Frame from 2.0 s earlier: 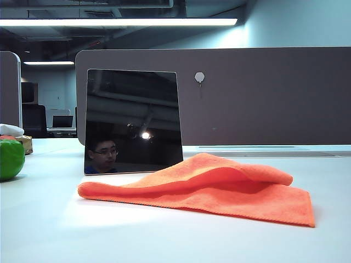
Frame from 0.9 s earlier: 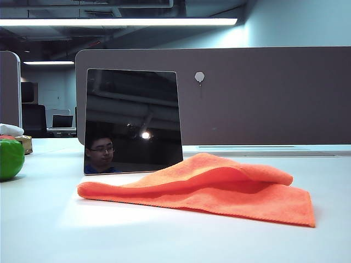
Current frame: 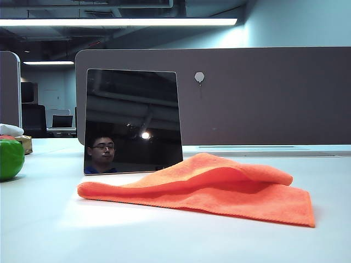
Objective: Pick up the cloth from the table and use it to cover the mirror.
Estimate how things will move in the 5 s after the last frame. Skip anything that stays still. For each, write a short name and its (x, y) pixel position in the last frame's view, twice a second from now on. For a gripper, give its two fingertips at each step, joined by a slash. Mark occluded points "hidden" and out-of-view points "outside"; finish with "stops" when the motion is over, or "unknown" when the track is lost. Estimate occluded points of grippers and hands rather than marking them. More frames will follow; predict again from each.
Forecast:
orange cloth: (211, 190) (211, 190) (211, 190) (211, 190) (211, 190) (211, 190) (211, 190) (210, 187) (207, 175) (203, 170) (202, 170)
robot's left gripper: outside (7, 14)/(7, 14) (64, 96)/(65, 95) (76, 162)/(76, 168) (91, 173)/(93, 183) (95, 181)/(97, 192) (95, 186)/(97, 195) (95, 192)/(95, 195) (118, 118)/(118, 118) (120, 98)/(120, 98) (121, 96)/(121, 96)
robot's right gripper: outside outside (292, 57)/(296, 59) (292, 123)/(301, 123) (296, 126)/(305, 126) (297, 127)/(306, 127) (297, 127)/(306, 127) (297, 127)/(306, 127) (281, 118)/(294, 120) (274, 143)/(282, 148) (271, 170)/(278, 168)

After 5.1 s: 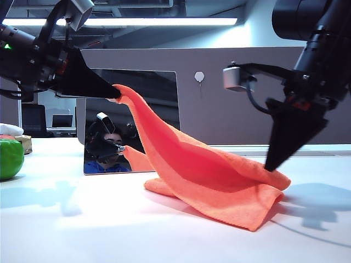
orange cloth: (202, 170) (202, 169) (202, 161) (208, 148) (201, 145) (187, 151) (193, 137) (203, 102) (183, 78) (150, 71) (152, 81)
robot's left gripper: (121, 96)/(121, 96) (121, 96)/(121, 96) (128, 77)/(128, 77) (129, 75)/(129, 75) (131, 51)/(131, 51) (131, 46)/(131, 46) (130, 47)/(130, 47) (123, 31)/(123, 31) outside outside (62, 18)/(62, 18)
robot's right gripper: (269, 170)/(276, 166) (246, 157)/(255, 154) (204, 172)/(218, 165) (245, 165)/(264, 152) (251, 168)/(272, 155) (234, 168)/(235, 168) (235, 120)/(235, 120) (239, 38)/(240, 37) (238, 5)/(238, 4) outside outside

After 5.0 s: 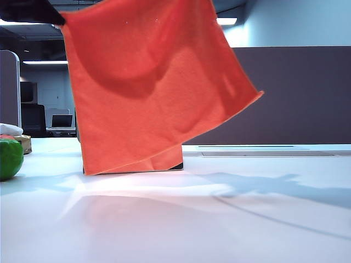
orange cloth: (154, 80) (129, 88) (131, 92) (131, 91) (131, 102) (137, 110) (140, 110) (135, 117) stops
robot's left gripper: (61, 16)/(62, 16) (58, 24)/(58, 24) (60, 31)/(60, 31) (64, 38)/(64, 38) (71, 44)/(72, 44) (76, 66)/(76, 66) (78, 68)/(78, 68) (79, 73)/(79, 74) (79, 75)/(79, 75) (80, 79)/(80, 79) (80, 81)/(80, 81)
robot's right gripper: outside (179, 23)/(179, 23) (180, 30)/(180, 30) (186, 34)/(186, 34) (182, 45)/(182, 45) (192, 57)/(193, 57) (192, 55)/(192, 55) (188, 67)/(189, 66) (189, 66)/(189, 66) (195, 70)/(195, 70) (193, 69)/(195, 68)

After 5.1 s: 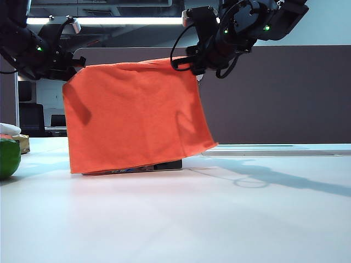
orange cloth: (137, 117) (132, 116) (132, 113) (130, 112) (124, 116) (125, 116) (129, 116) stops
robot's left gripper: (80, 81)/(80, 81) (79, 81)/(79, 81) (79, 81)/(79, 81) (77, 82)/(78, 82) (73, 91)/(74, 91) (74, 86)/(80, 86) (80, 74)/(92, 74) (72, 70)/(88, 71) (56, 75)/(73, 77) (58, 83)/(75, 84) (60, 87)/(76, 88)
robot's right gripper: (191, 69)/(197, 68) (187, 64)/(196, 62) (179, 62)/(189, 61) (180, 66)/(189, 65) (181, 91)/(190, 89) (186, 100)/(195, 98) (194, 110)/(202, 107) (195, 110)/(204, 108) (195, 110)/(205, 107) (195, 110)/(205, 107) (187, 109)/(194, 107)

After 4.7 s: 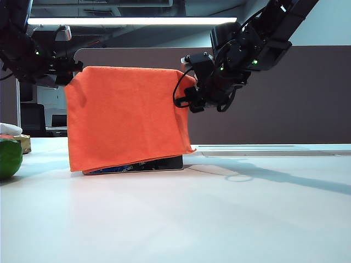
robot's left gripper: (59, 86)/(75, 88) (60, 87)/(76, 88) (59, 86)/(76, 88) (52, 84)/(69, 84) (54, 79)/(70, 76) (66, 74)/(81, 70) (68, 74)/(83, 70) stops
robot's right gripper: (192, 110)/(202, 107) (187, 108)/(192, 107) (189, 109)/(190, 109) (190, 113)/(191, 113) (191, 117)/(191, 116) (176, 77)/(188, 76) (174, 78)/(178, 78) (178, 79)/(178, 79) (200, 86)/(200, 86) (196, 81)/(202, 81) (185, 57)/(194, 60)

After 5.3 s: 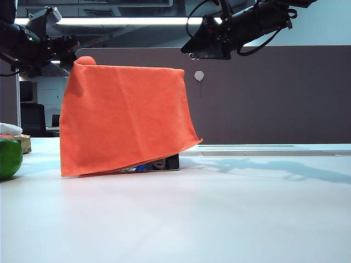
robot's left gripper: (70, 74)/(84, 70) (74, 74)/(89, 70) (76, 74)/(90, 70) (76, 74)/(90, 70) (76, 74)/(90, 70) (76, 74)/(90, 70) (76, 74)/(90, 70) (73, 74)/(87, 70) (44, 76)/(61, 73) (40, 81)/(57, 77) (40, 81)/(57, 78)
robot's right gripper: (181, 51)/(190, 56) (179, 54)/(188, 59) (178, 59)/(187, 64) (177, 58)/(185, 63) (177, 66)/(185, 70) (178, 77)/(187, 80) (179, 78)/(180, 78) (181, 82)/(181, 82) (186, 93)/(186, 93) (188, 98)/(188, 99) (183, 74)/(193, 78)

